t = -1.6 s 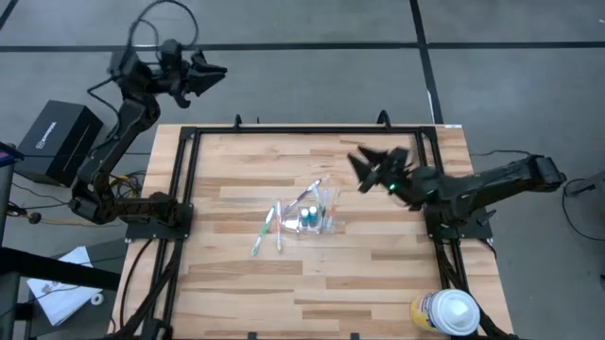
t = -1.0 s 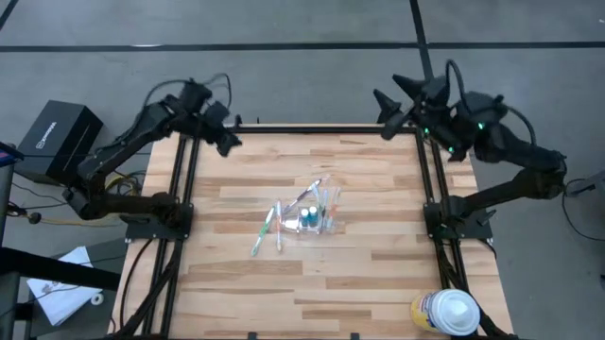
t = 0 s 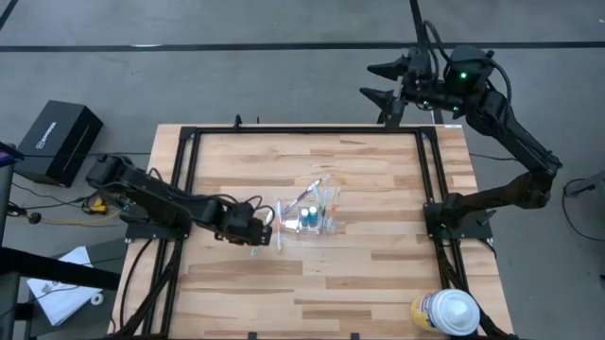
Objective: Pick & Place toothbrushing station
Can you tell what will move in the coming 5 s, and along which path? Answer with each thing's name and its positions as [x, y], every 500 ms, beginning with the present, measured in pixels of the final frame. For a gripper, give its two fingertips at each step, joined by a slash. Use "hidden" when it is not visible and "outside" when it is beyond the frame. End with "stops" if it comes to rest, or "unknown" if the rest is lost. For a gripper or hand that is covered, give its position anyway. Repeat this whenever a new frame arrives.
green and white toothbrush: [264, 230] [264, 230] [264, 230] hidden hidden hidden hidden [291, 185] [302, 209] [284, 211] [281, 209]
robot's left gripper: [252, 239]/[261, 240] [249, 244]/[258, 246] [248, 248]/[257, 251] [252, 256]/[261, 259] [255, 261]/[257, 262] [257, 252]/[257, 252] [254, 172]/[254, 172] [293, 175]/[293, 175] [306, 201]/[306, 201] [281, 201]/[281, 201] [279, 199]/[279, 199]
robot's right gripper: [359, 90]/[365, 70] [364, 115]/[364, 93] [364, 135]/[362, 111] [365, 139]/[362, 115] [364, 140]/[362, 115] [363, 136]/[363, 110] [363, 118]/[367, 92] [365, 104]/[370, 80] [360, 100]/[365, 80] [347, 102]/[352, 82] [339, 104]/[344, 84]

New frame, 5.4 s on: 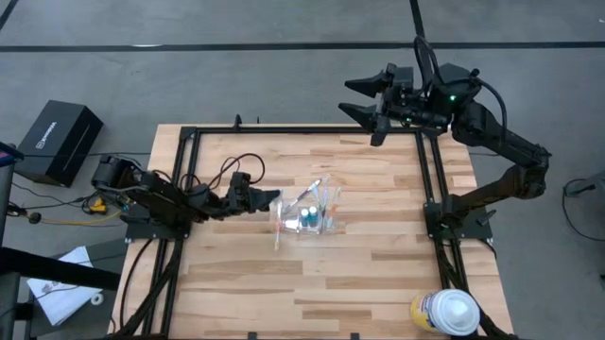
green and white toothbrush: [282, 205] [288, 212] [293, 216] [297, 221] stops
robot's left gripper: [280, 193]/[280, 193] [291, 198]/[291, 198] [299, 204]/[299, 204] [302, 215]/[302, 215] [298, 222]/[298, 222] [298, 220]/[294, 216] [271, 222]/[269, 221] [243, 238]/[248, 238] [261, 242]/[268, 241] [271, 248]/[279, 248] [268, 248]/[276, 248]
robot's right gripper: [339, 104]/[344, 84] [339, 102]/[345, 83] [339, 106]/[344, 86] [338, 108]/[343, 88] [338, 108]/[343, 88] [338, 110]/[343, 90] [340, 107]/[344, 86] [341, 109]/[345, 88] [341, 111]/[344, 89] [343, 118]/[343, 95] [344, 121]/[342, 97]

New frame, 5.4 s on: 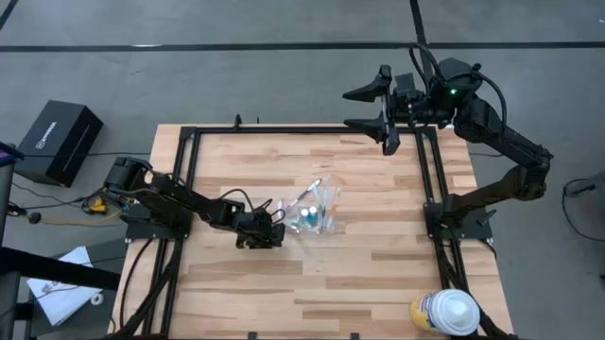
orange and white toothbrush: [278, 226] [278, 226] [279, 226] [267, 220] [269, 200] [272, 179] [274, 171] [274, 171] [274, 171] [275, 171] [286, 172]
robot's left gripper: [272, 246]/[280, 245] [275, 247]/[281, 247] [277, 254]/[277, 254] [273, 244]/[273, 244] [272, 202]/[272, 201] [263, 194]/[263, 194] [268, 193]/[268, 193] [266, 194]/[266, 194] [266, 194]/[266, 194] [267, 192]/[267, 192] [282, 196]/[282, 196]
robot's right gripper: [344, 121]/[342, 97] [344, 121]/[342, 97] [344, 121]/[342, 97] [344, 120]/[343, 96] [341, 128]/[339, 102] [316, 164]/[312, 137] [289, 181]/[282, 155] [281, 191]/[273, 165] [280, 188]/[273, 166] [279, 183]/[275, 171] [273, 184]/[267, 171]

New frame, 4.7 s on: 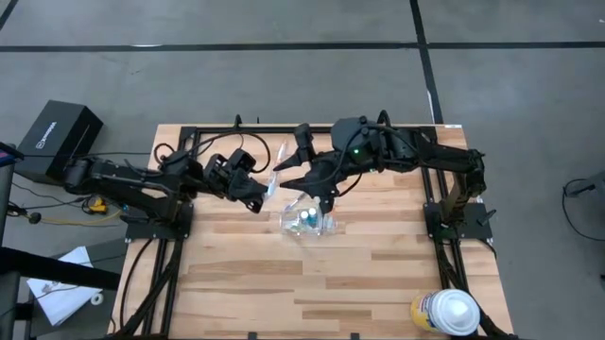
orange and white toothbrush: [276, 171] [292, 172] [289, 163] [294, 162] [299, 160] [303, 159] [297, 161] [275, 184] [285, 193] stops
robot's left gripper: [268, 191]/[268, 191] [281, 196]/[281, 196] [281, 184]/[281, 184] [281, 182]/[281, 182] [280, 177]/[279, 177] [289, 159]/[287, 161] [268, 126]/[268, 129] [258, 141]/[258, 144] [260, 153]/[261, 156] [265, 146]/[265, 150] [279, 158]/[279, 164]
robot's right gripper: [280, 184]/[275, 170] [277, 176]/[273, 164] [285, 178]/[281, 166] [283, 174]/[282, 170] [283, 165]/[283, 164] [294, 148]/[294, 148] [289, 150]/[289, 149] [267, 168]/[267, 168] [278, 180]/[278, 179] [278, 176]/[278, 176] [277, 171]/[277, 171]

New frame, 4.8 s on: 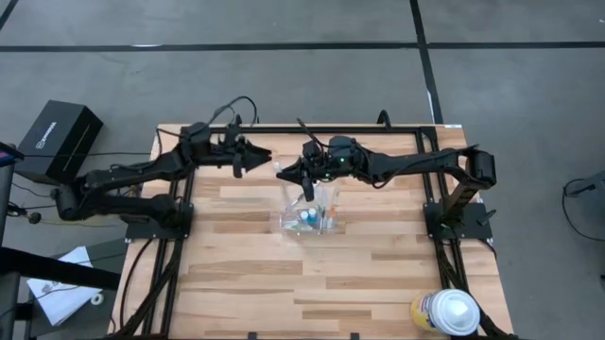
robot's left gripper: [271, 153]/[271, 158] [280, 152]/[279, 159] [278, 150]/[276, 157] [283, 159]/[281, 166] [282, 153]/[280, 160] [281, 153]/[279, 159] [282, 153]/[281, 160] [281, 155]/[281, 157] [281, 156]/[281, 156] [281, 155]/[281, 155] [281, 161]/[281, 161]
robot's right gripper: [277, 174]/[277, 174] [277, 170]/[277, 170] [277, 168]/[277, 168] [277, 164]/[278, 164] [277, 165]/[277, 165] [276, 166]/[276, 166] [276, 166]/[276, 166] [275, 165]/[275, 165] [275, 166]/[275, 165] [276, 173]/[276, 166] [282, 167]/[282, 157]

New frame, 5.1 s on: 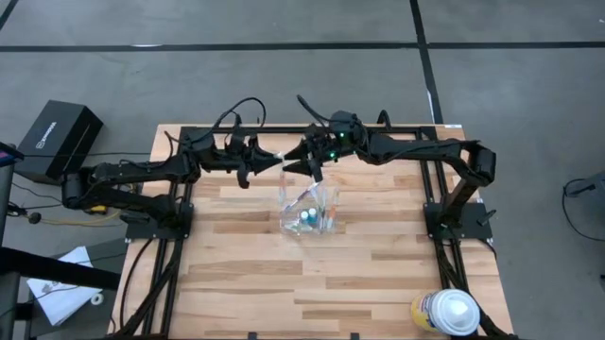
orange and white toothbrush: [282, 182] [285, 200] [284, 202] [289, 208] [292, 216] stops
robot's left gripper: [282, 162]/[282, 162] [286, 178]/[286, 178] [280, 181]/[280, 181] [293, 192]/[293, 193] [296, 203]/[296, 204] [295, 202]/[295, 207] [293, 189]/[293, 202] [274, 186]/[280, 193] [286, 206]/[292, 213] [288, 198]/[294, 205] [285, 201]/[291, 207]
robot's right gripper: [283, 163]/[283, 154] [296, 128]/[297, 119] [305, 118]/[306, 109] [303, 123]/[303, 113] [303, 132]/[301, 122] [304, 135]/[301, 124] [309, 129]/[305, 117] [333, 112]/[328, 99] [345, 106]/[339, 92] stops

